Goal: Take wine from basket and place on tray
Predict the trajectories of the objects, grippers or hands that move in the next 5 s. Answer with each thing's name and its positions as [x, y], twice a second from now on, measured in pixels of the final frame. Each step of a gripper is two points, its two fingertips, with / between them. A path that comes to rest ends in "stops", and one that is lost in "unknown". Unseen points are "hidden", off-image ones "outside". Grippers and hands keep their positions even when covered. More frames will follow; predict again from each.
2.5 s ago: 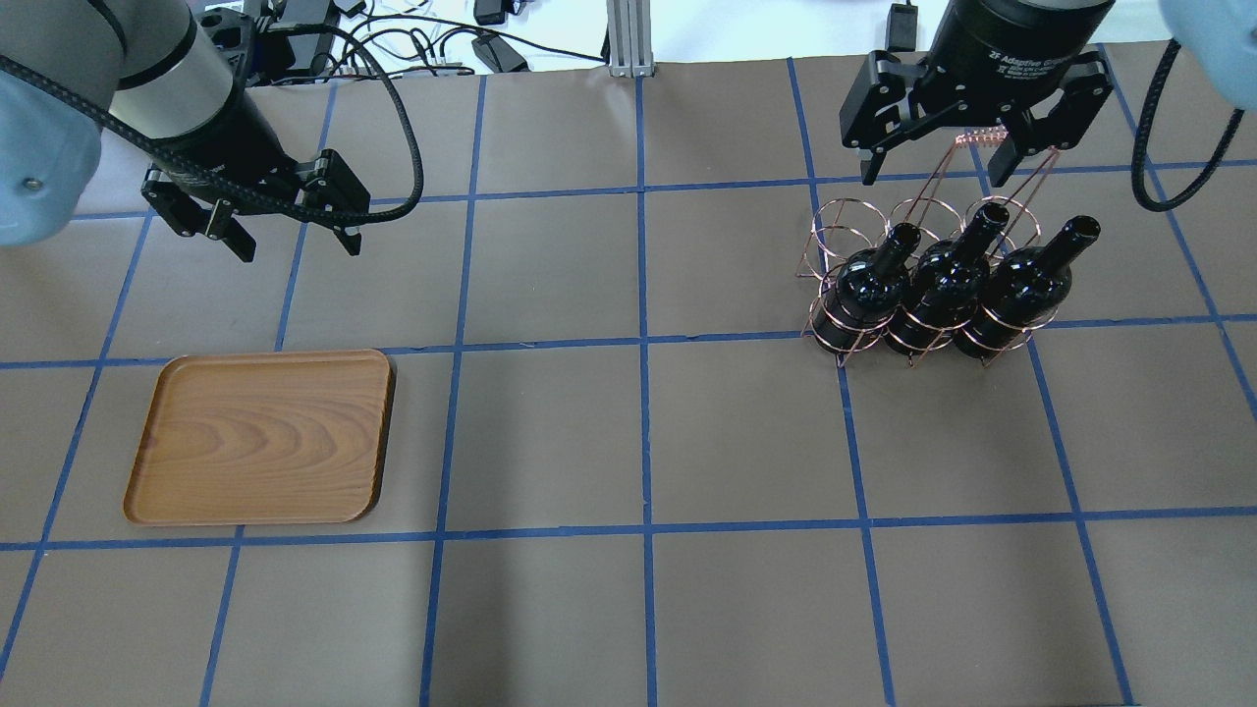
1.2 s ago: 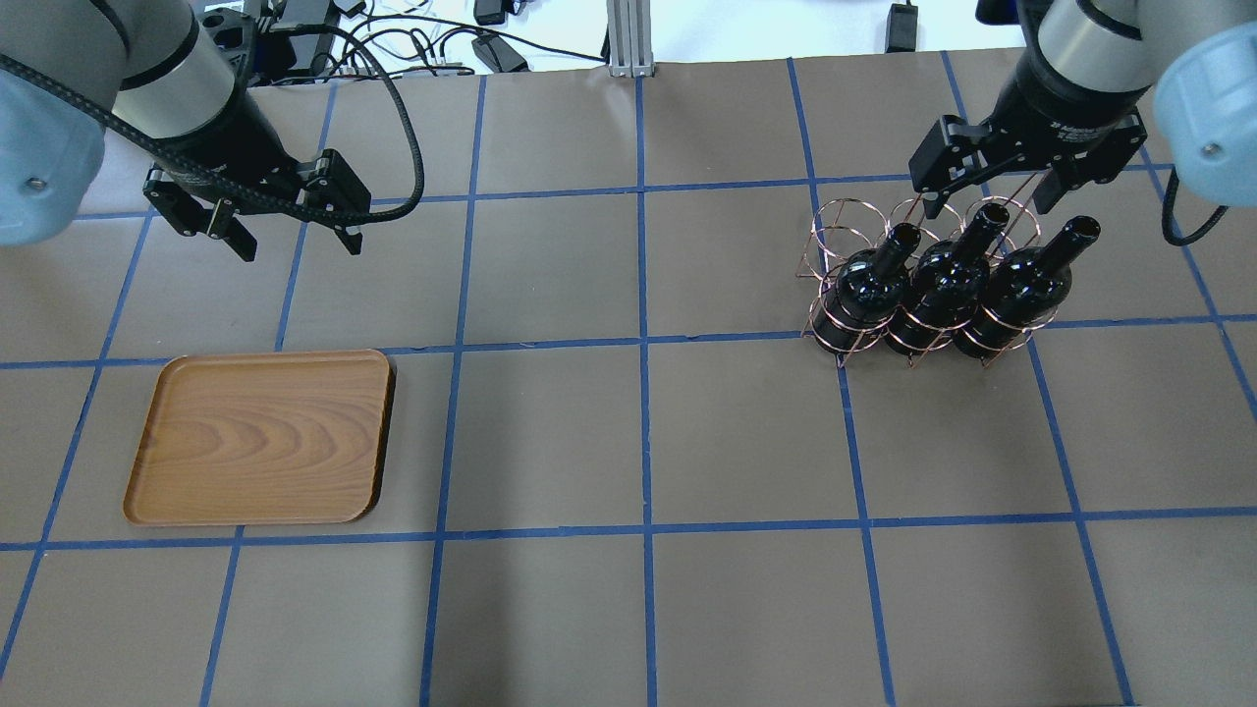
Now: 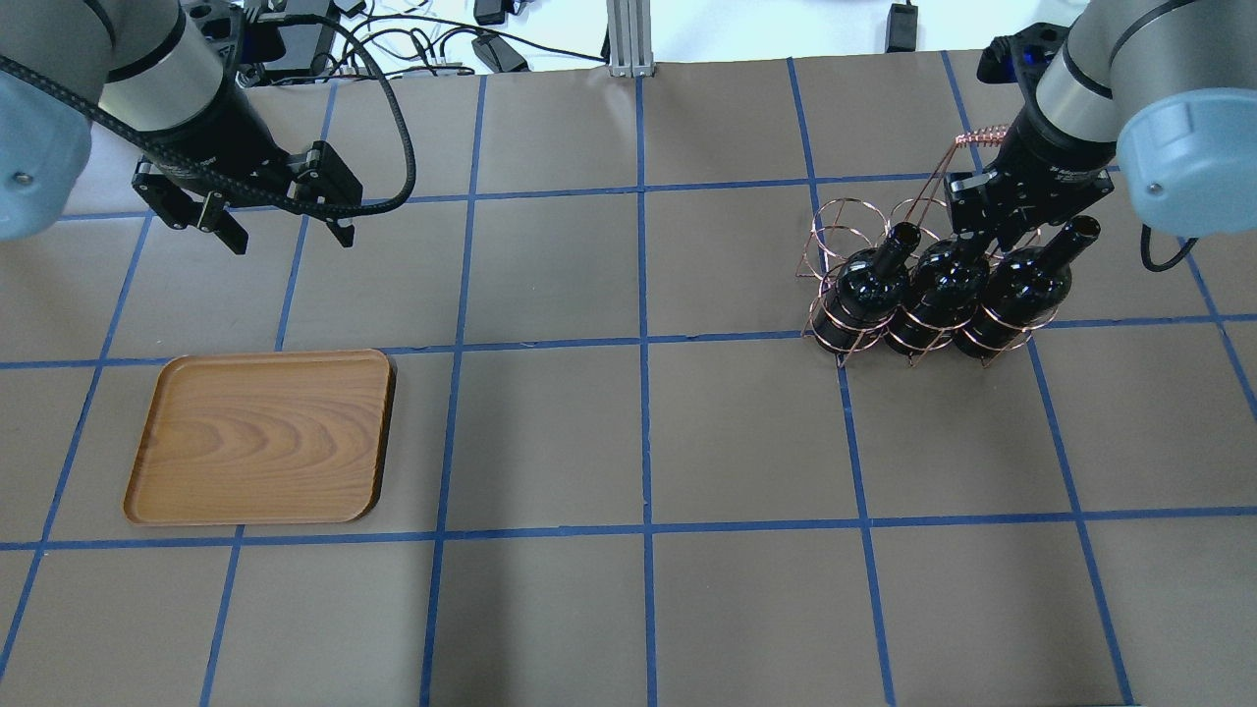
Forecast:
dark wine bottle: [945, 287] [943, 288] [943, 290] [943, 291] [943, 291] [955, 284] [999, 256] [991, 267] [845, 320] [657, 346] [587, 374]
robot's right gripper: [962, 241]/[1003, 239] [965, 238]/[993, 237] [948, 234]/[1016, 231] [948, 234]/[1010, 231] [950, 242]/[1008, 239] [963, 250]/[994, 248] [1006, 177]/[1042, 175] [1055, 183]/[1101, 183] [826, 250]/[871, 254] [606, 302]/[641, 307] [566, 332]/[597, 338]

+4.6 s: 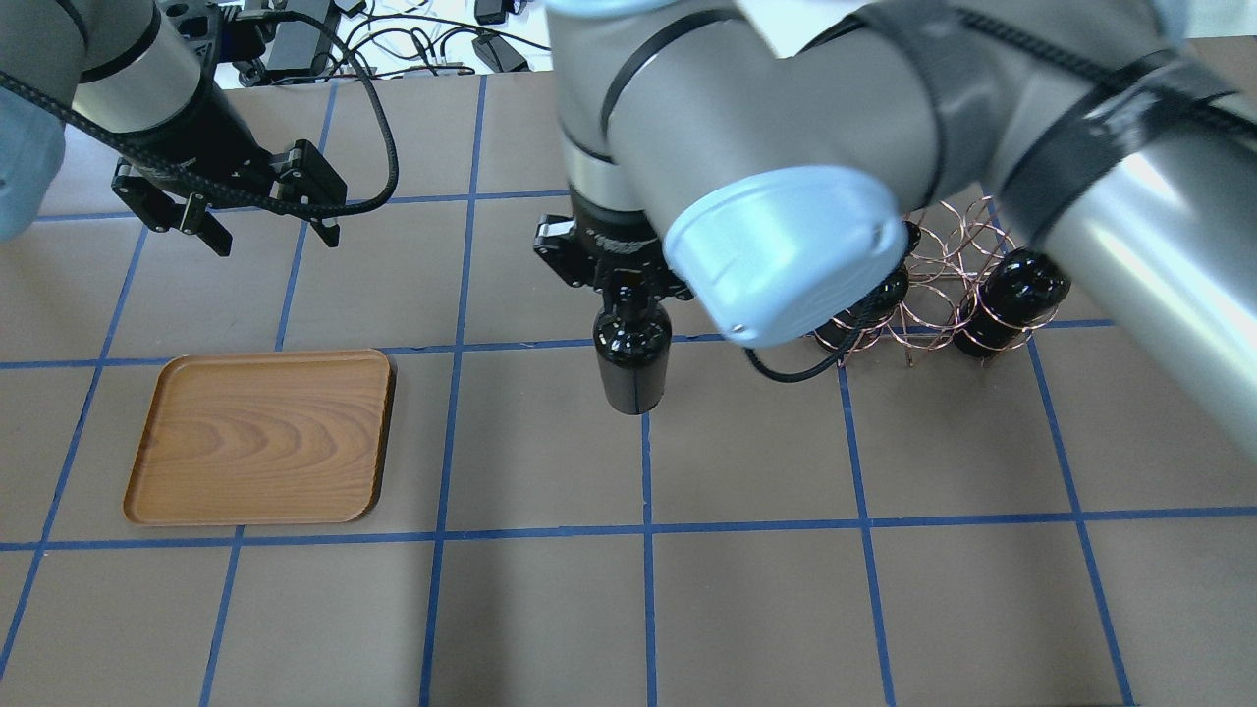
dark wine bottle: [631, 350] [585, 376] [575, 391] stops
robot's left gripper: [224, 242]/[325, 234] [228, 248]/[328, 240] [230, 249]/[330, 241] [231, 245]/[331, 237] [322, 256]/[421, 257] [438, 293]/[538, 303] [492, 308]/[583, 319] [525, 332]/[611, 341] [531, 349]/[604, 361] [544, 356]/[592, 364] [553, 357]/[584, 362]
robot's right gripper: [593, 308]/[627, 313] [562, 335]/[593, 341] [537, 324]/[607, 338] [648, 215]/[745, 223] [836, 179]/[943, 176] [862, 184]/[971, 179] [866, 192]/[975, 186] stops

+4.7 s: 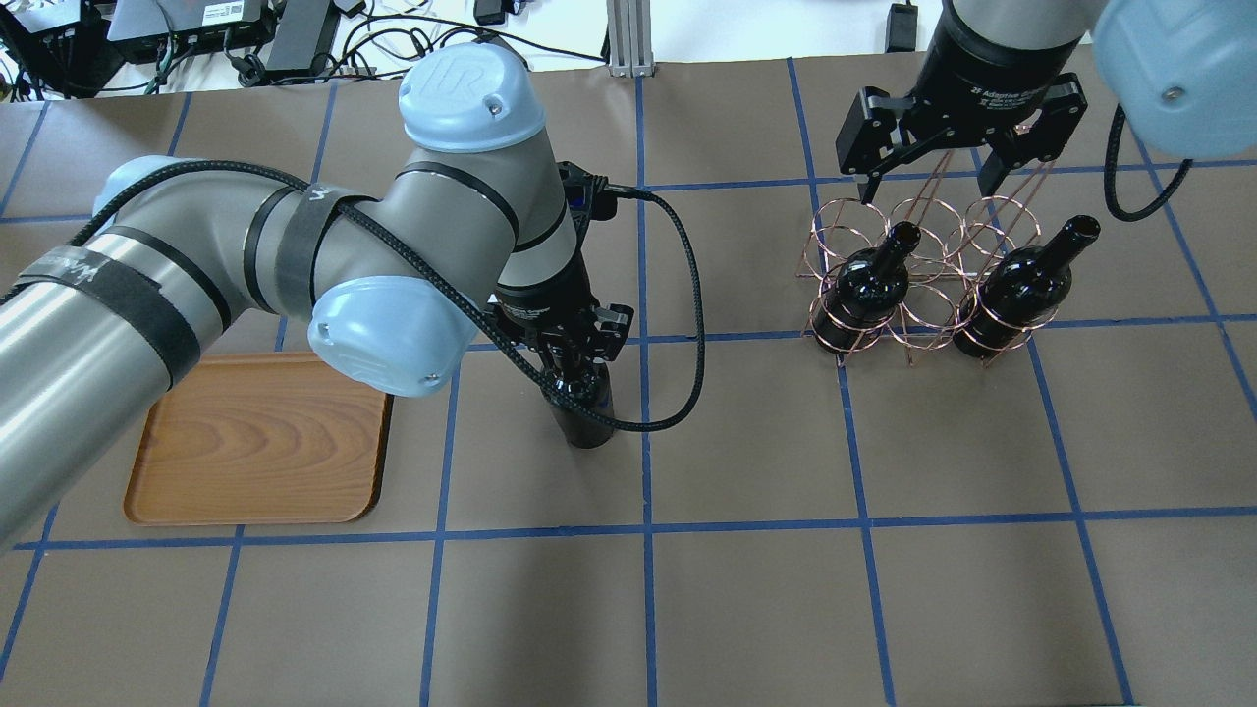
dark wine bottle: [575, 391] [579, 382] [549, 348] [433, 293] [309, 287] [219, 300] [198, 326] [198, 342] [201, 352] [203, 361] [208, 370]
robot's left gripper: [545, 357]/[591, 364] [553, 352]/[584, 357] [529, 317]/[561, 324] [407, 249]/[440, 256] [254, 228]/[288, 235] [155, 246]/[187, 252] [127, 284]/[157, 290] [129, 296]/[157, 300] [138, 310]/[165, 314] [135, 315]/[162, 319] [133, 321]/[160, 325]
robot's right gripper: [870, 191]/[979, 186] [870, 191]/[979, 186] [870, 192]/[978, 187] [869, 201]/[977, 196] [869, 202]/[976, 197] [879, 199]/[988, 193] [881, 186]/[991, 180] [881, 204]/[990, 197] [880, 241]/[987, 234] [882, 228]/[992, 221] [882, 215]/[993, 209]

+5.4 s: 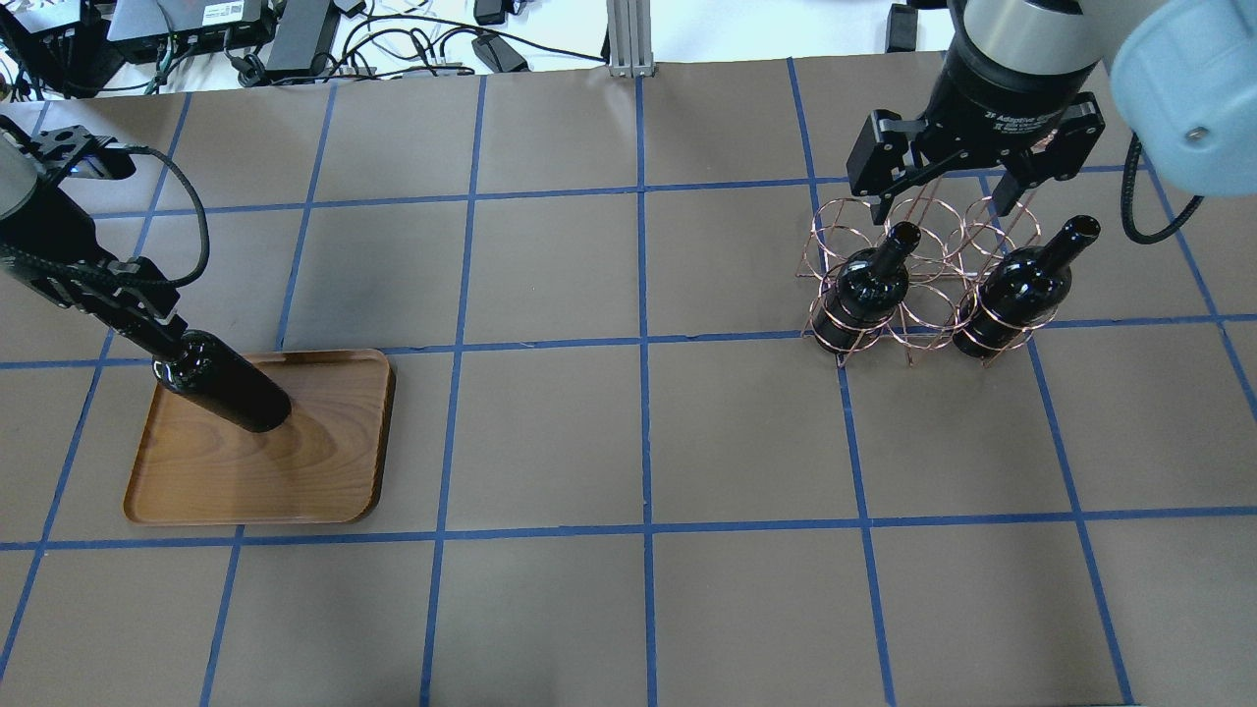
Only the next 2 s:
robot's left gripper: [127, 323]/[165, 327] [80, 302]/[166, 298] [93, 233]/[195, 224] [205, 218]/[309, 207] [264, 225]/[369, 222]
robot's right gripper: [882, 211]/[993, 204] [879, 200]/[993, 195] [888, 181]/[1009, 176] [885, 194]/[1004, 188] [881, 195]/[999, 190]

